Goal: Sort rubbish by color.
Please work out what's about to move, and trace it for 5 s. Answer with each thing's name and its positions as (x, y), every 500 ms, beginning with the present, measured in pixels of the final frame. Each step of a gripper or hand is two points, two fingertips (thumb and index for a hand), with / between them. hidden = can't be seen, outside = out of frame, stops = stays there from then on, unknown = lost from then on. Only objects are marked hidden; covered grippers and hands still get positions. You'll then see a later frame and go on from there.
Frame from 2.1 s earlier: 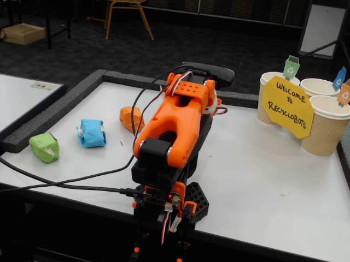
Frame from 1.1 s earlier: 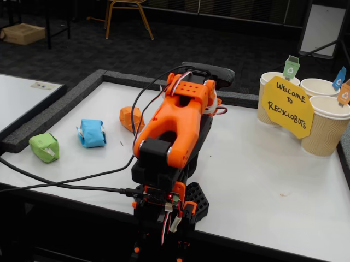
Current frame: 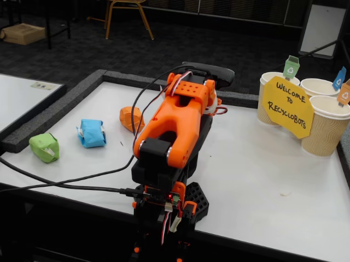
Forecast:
gripper: (201, 137)/(201, 137) (202, 134)/(202, 134) (202, 132)/(202, 131) (201, 131)/(201, 131) (201, 131)/(201, 131) (201, 131)/(201, 131) (196, 131)/(198, 127) (181, 129)/(183, 124) (182, 126)/(182, 126) (182, 99)/(182, 99) (197, 80)/(197, 80)

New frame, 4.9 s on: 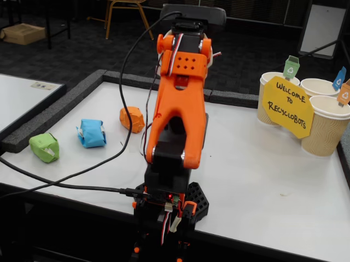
gripper: (195, 80)/(195, 80) (192, 78)/(192, 78) (172, 87)/(172, 87) (142, 70)/(142, 70) (114, 80)/(114, 80) (120, 97)/(120, 97) (127, 89)/(125, 89) (142, 103)/(131, 103) (144, 109)/(126, 109) (146, 112)/(129, 112) (147, 122)/(132, 122)

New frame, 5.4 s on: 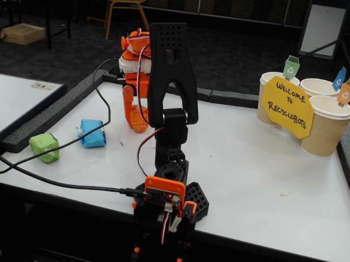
orange crumpled paper: (139, 119) (144, 113) (142, 97) (153, 89) hidden hidden (249, 57) (255, 59) (266, 61) (305, 61) (336, 68)
gripper: (148, 130)/(144, 130) (151, 123)/(148, 122) (147, 107)/(143, 106) (155, 104)/(152, 102) (177, 90)/(175, 86) (199, 81)/(197, 77) (230, 73)/(230, 69) (247, 76)/(247, 71) (247, 77)/(248, 73) (296, 69)/(298, 65) (325, 85)/(327, 81)

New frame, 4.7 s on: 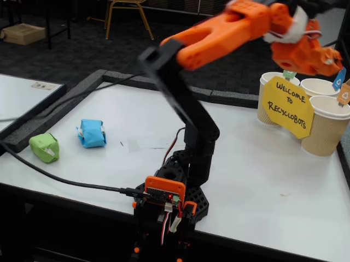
orange crumpled paper: (329, 61) (340, 74) (337, 89) (334, 104) (331, 117) stops
gripper: (315, 75)/(317, 71) (328, 85)/(330, 82) (328, 85)/(331, 79) (325, 93)/(330, 84) (290, 72)/(292, 68) (206, 62)/(206, 62) (156, 76)/(156, 76) (130, 87)/(130, 87) (106, 106)/(106, 106) (87, 110)/(81, 107) (104, 125)/(85, 122)

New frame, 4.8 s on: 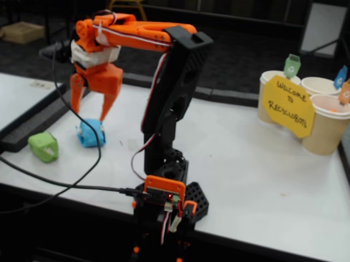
blue crumpled paper: (92, 133) (92, 133) (92, 133) (93, 134) (97, 137) (99, 138) (97, 139) (98, 144) (92, 163) stops
gripper: (101, 124)/(90, 121) (106, 129)/(82, 127) (110, 134)/(89, 131) (114, 130)/(101, 128) (116, 132)/(103, 129) (117, 132)/(106, 130) (111, 132)/(94, 128) (120, 145)/(103, 142) (122, 145)/(122, 145) (116, 142)/(116, 142) (109, 111)/(109, 111)

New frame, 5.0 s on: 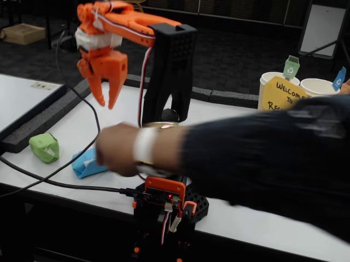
blue crumpled paper: (92, 162) (92, 149) (92, 151) (92, 151) (92, 151) (92, 151) (94, 153) (99, 158) (103, 145) (99, 93) (133, 55)
human hand: (100, 164)/(100, 150) (102, 159)/(106, 143) outside outside outside outside outside outside outside outside outside
gripper: (110, 109)/(110, 109) (122, 112)/(122, 112) (122, 120)/(122, 120) (108, 133)/(108, 133) (98, 138)/(97, 138) (90, 141)/(85, 137) (109, 154)/(101, 151) (109, 165)/(106, 164) (111, 159)/(110, 158) (100, 107)/(99, 105) (134, 58)/(134, 56)

